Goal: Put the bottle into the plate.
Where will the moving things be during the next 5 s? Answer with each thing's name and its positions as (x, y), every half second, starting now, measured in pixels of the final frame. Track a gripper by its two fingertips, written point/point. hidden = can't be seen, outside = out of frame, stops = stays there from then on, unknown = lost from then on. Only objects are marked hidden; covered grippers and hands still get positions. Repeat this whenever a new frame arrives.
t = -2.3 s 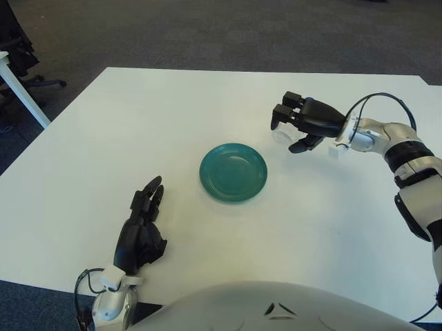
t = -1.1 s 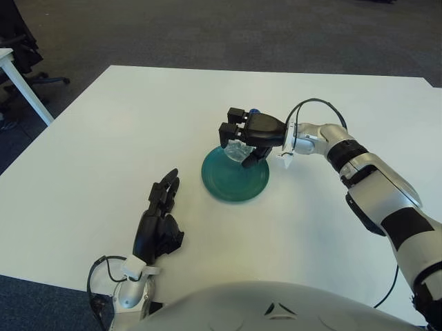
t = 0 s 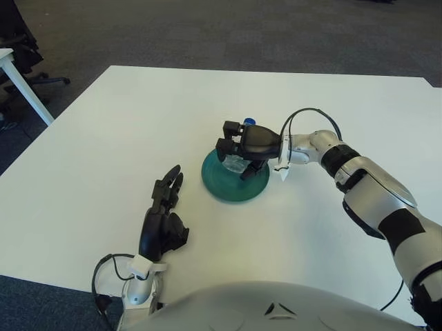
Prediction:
clear plastic bottle with blue cap: (241, 148) (242, 152) (243, 157) (244, 159) stops
left gripper: (173, 213)/(179, 166) (173, 212)/(179, 165) (173, 211)/(178, 164) (171, 209)/(175, 163) (168, 208)/(170, 162) (165, 206)/(166, 161) (161, 205)/(162, 162) (156, 204)/(159, 163) (154, 203)/(156, 163) stops
right gripper: (242, 178)/(222, 160) (245, 176)/(219, 150) (248, 175)/(215, 140) (252, 168)/(221, 131) (256, 156)/(232, 123) (261, 145)/(243, 114) (275, 138)/(266, 113) (290, 135)/(284, 115) (297, 135)/(289, 116) (303, 134)/(296, 116) (305, 133)/(297, 115)

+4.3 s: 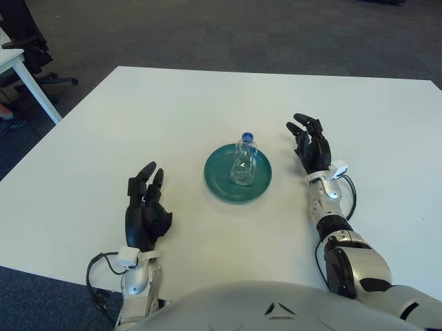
left gripper: (153, 203)/(154, 163) (153, 202)/(156, 162) (154, 202)/(157, 162) (157, 201)/(162, 162) (163, 200)/(167, 162) (168, 200)/(172, 161) (173, 180)/(177, 148) (180, 155)/(182, 130) (184, 134)/(187, 117) (185, 132)/(188, 119) (190, 137)/(191, 125)
right gripper: (303, 134)/(295, 116) (304, 133)/(297, 115) (305, 133)/(298, 114) (307, 132)/(301, 113) (308, 132)/(304, 113) (309, 132)/(305, 113) (307, 134)/(303, 115) (305, 136)/(301, 118) stops

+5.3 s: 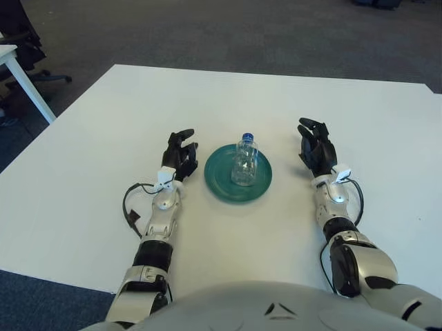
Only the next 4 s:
left gripper: (193, 145)/(193, 131) (193, 142)/(193, 129) (192, 143)/(192, 129) (192, 146)/(191, 131) (192, 152)/(191, 136) (192, 161)/(191, 143) (191, 164)/(190, 146) stops
right gripper: (304, 137)/(300, 120) (306, 137)/(302, 119) (307, 138)/(303, 120) (308, 139)/(305, 121) (308, 141)/(305, 122) (307, 145)/(305, 124) (306, 151)/(306, 129) (302, 158)/(304, 135) (300, 159)/(305, 136)

